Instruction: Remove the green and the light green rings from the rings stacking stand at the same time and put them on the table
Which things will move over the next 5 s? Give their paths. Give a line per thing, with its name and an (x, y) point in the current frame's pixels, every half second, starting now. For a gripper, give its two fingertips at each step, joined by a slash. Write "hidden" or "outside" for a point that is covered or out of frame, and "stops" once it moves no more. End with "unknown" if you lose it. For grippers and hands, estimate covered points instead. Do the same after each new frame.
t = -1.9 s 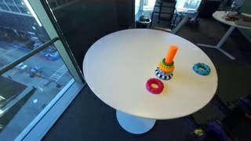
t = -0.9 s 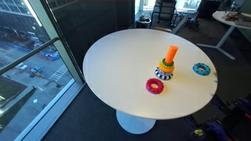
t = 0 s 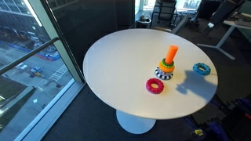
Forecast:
gripper: (214, 29)/(206, 33) (201, 40)/(190, 44) (200, 41)/(189, 45) (198, 43)/(188, 48) (189, 49)/(179, 55) (183, 55)/(173, 61) (182, 59)/(170, 64) (181, 61)/(169, 65) (179, 60)/(167, 64) stops

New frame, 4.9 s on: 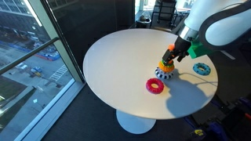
green ring: (167, 62) (167, 61) (166, 61) (166, 60) (166, 60) (165, 58) (166, 53) (168, 46) (170, 44) (172, 49) (175, 58)
light green ring: (167, 63) (167, 63) (166, 62) (166, 61) (165, 61) (165, 59) (166, 54) (168, 47) (170, 45) (172, 50) (175, 60)
gripper: (178, 61)/(165, 65) (176, 61)/(164, 64) (174, 59)/(162, 62) (173, 59)/(160, 62) (170, 60)/(161, 62) (170, 58)/(160, 60) (171, 54)/(161, 55) (174, 45)/(163, 47) (174, 44)/(163, 46) (178, 48)/(167, 51) (180, 58)/(170, 61)

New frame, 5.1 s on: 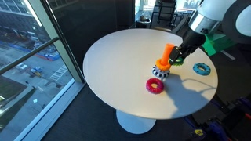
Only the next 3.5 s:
green ring: (176, 61) (179, 69) (181, 74) (183, 79) (184, 83) stops
light green ring: (176, 62) (178, 70) (180, 75) (182, 80) (184, 84) stops
gripper: (181, 60)/(171, 64) (183, 67)/(174, 72) (185, 72)/(177, 77) (188, 77)/(180, 84) (190, 78)/(180, 86) (191, 78)/(181, 87) (195, 69)/(185, 78) (201, 55)/(191, 64)

